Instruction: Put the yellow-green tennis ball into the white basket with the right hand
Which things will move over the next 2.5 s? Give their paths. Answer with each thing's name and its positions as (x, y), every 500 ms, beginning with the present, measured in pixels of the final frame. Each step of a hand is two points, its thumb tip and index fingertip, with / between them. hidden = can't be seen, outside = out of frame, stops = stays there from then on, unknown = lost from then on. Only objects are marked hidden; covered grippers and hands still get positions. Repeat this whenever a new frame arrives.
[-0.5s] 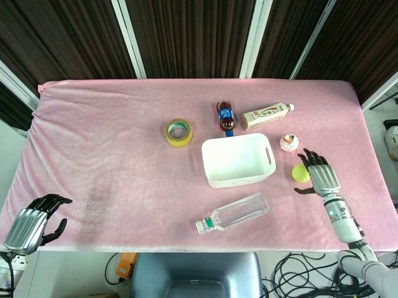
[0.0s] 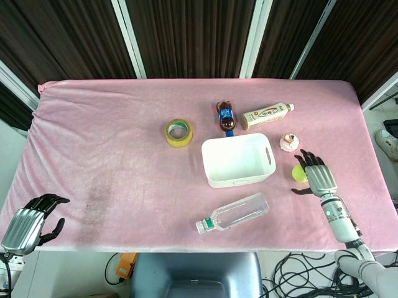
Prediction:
yellow-green tennis ball: (301, 173) (303, 178) (301, 170) (261, 161) (241, 147) (248, 151)
right robot hand: (292, 190)/(295, 156) (292, 180)/(297, 166) (290, 166)/(292, 161) (249, 160)/(248, 147) (239, 171)/(240, 137) (292, 207)/(297, 170)

